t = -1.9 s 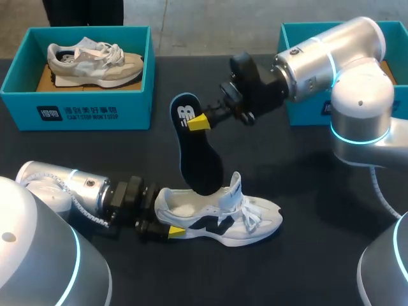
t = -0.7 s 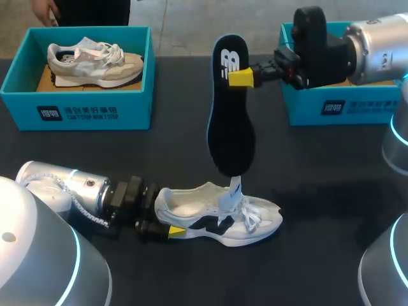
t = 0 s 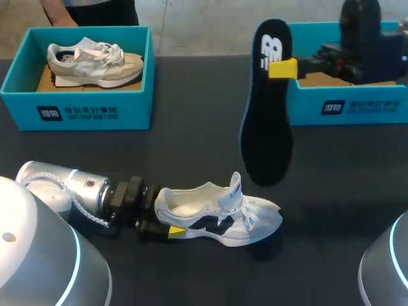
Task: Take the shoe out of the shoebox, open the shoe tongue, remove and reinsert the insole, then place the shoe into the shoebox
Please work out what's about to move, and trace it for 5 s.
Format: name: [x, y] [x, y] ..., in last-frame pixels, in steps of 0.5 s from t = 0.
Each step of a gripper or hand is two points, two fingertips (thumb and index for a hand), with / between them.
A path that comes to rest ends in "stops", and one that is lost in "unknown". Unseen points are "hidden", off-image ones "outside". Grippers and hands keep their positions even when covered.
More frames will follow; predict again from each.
black and blue insole: [268, 106] [284, 120] [287, 124] stops
bystander's hand: [78, 28]/[70, 35] [83, 20]/[70, 29] outside outside outside outside outside outside outside outside outside
robot's left gripper: [191, 204]/[185, 230] [191, 204]/[185, 230] [190, 205]/[183, 233] [186, 204]/[181, 233] [178, 201]/[174, 230] [174, 197]/[169, 226] [161, 195]/[156, 225] [151, 193]/[146, 223] [150, 188]/[142, 216] [154, 188]/[146, 216] [165, 180]/[158, 209]
robot's right gripper: [270, 73]/[270, 72] [286, 88]/[286, 88] [287, 90]/[287, 90] stops

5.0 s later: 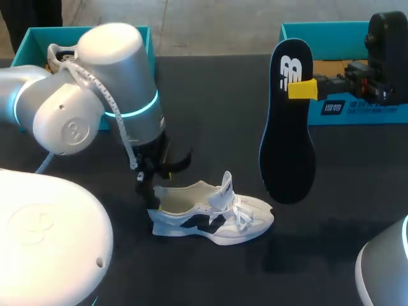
white sneaker: [210, 214] [210, 214] [210, 214] [210, 214] [208, 211] [205, 205] [200, 197] [195, 207] [205, 218] [211, 226] [212, 228]
robot's left gripper: [165, 180]/[158, 209] [180, 159]/[173, 190] [200, 166]/[193, 195] [208, 183]/[203, 205] [207, 195]/[207, 196] [205, 190]/[205, 191] [203, 182]/[202, 183] [203, 195]/[202, 195] [214, 207]/[213, 207] [221, 217]/[220, 216] [245, 212]/[226, 213]

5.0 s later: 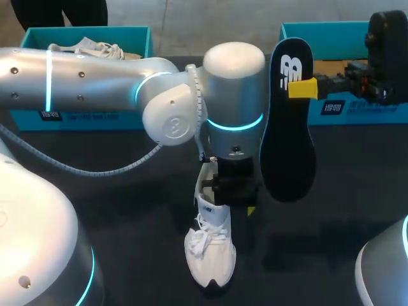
black and blue insole: [288, 124] [288, 124] [288, 124] [288, 123] [288, 123] [290, 112] [297, 85] [300, 62] [292, 72] [284, 82] [272, 98]
bystander's hand: outside outside outside outside outside outside [42, 11]/[45, 17] [3, 31]/[10, 40] outside outside outside
robot's left gripper: [245, 212]/[226, 213] [260, 181]/[224, 192] [246, 148]/[215, 168] [227, 125]/[207, 153] [209, 115]/[208, 146] [206, 114]/[214, 145] stops
robot's right gripper: [288, 91]/[288, 91] [288, 91]/[288, 91] [288, 91]/[288, 91] [288, 91]/[288, 91] [288, 91]/[288, 91] [288, 91]/[288, 91] [299, 54]/[299, 53] [295, 38]/[296, 37] [285, 60]/[285, 59] [285, 66]/[285, 64] [270, 83]/[270, 82]

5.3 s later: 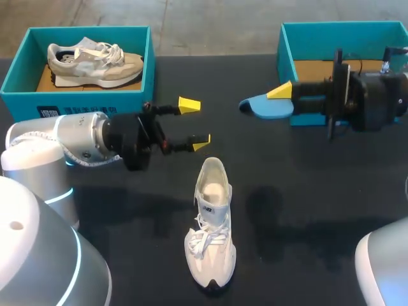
black and blue insole: [266, 106] [265, 111] [261, 119] [260, 121] [257, 120] [254, 116] [252, 121] [248, 132] [243, 144] [241, 146] [239, 145]
robot's right gripper: [267, 100]/[267, 98] [265, 104]/[265, 103] [258, 116]/[259, 115] [258, 115]/[258, 114] [251, 119]/[251, 118] [251, 110]/[251, 109] [250, 116]/[250, 115] [258, 116]/[258, 114] [248, 121]/[248, 120] [248, 115]/[247, 115] [242, 107]/[242, 107]

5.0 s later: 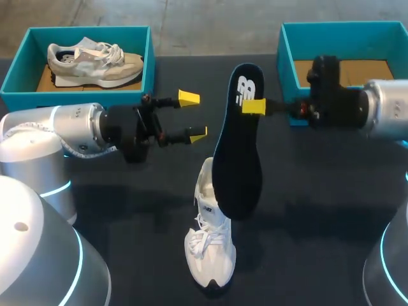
black and blue insole: [239, 145] [229, 132] [229, 134] [227, 130] [225, 125] [224, 125] [224, 125] [225, 125] [218, 127] [204, 124] [189, 117]
robot's left gripper: [199, 101]/[206, 130] [196, 103]/[201, 131] [197, 107]/[202, 133] [202, 114]/[207, 139] [211, 122]/[212, 133] [213, 115]/[214, 124] [219, 116]/[220, 122] [223, 118]/[223, 120] [218, 116]/[218, 118] [197, 117]/[197, 119] [187, 112]/[187, 114]
robot's right gripper: [242, 107]/[242, 107] [228, 95]/[227, 95] [226, 98]/[226, 99] [226, 90]/[226, 91] [218, 87]/[218, 88] [218, 88]/[218, 88] [218, 88]/[218, 88] [217, 87]/[218, 89] [224, 79]/[224, 100] [235, 90]/[232, 113] [236, 96]/[233, 116]

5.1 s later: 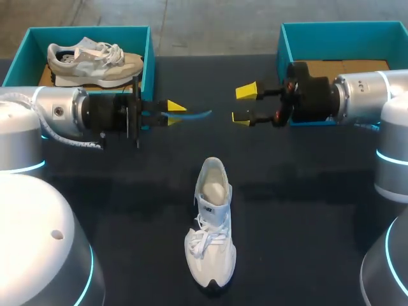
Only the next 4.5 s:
black and blue insole: [186, 115] [186, 106] [184, 97] [175, 98] [172, 109] [174, 121] [173, 129] stops
robot's left gripper: [186, 111]/[186, 114] [186, 109]/[186, 112] [184, 102]/[184, 104] [172, 104]/[172, 105] [172, 110]/[172, 110] [173, 114]/[172, 112] stops
robot's right gripper: [236, 96]/[233, 116] [236, 96]/[233, 116] [236, 96]/[233, 116] [236, 96]/[233, 116] [236, 96]/[233, 116] [236, 96]/[232, 116] [235, 96]/[232, 116] [235, 96]/[232, 116] [231, 71]/[239, 97] [201, 56]/[227, 81]

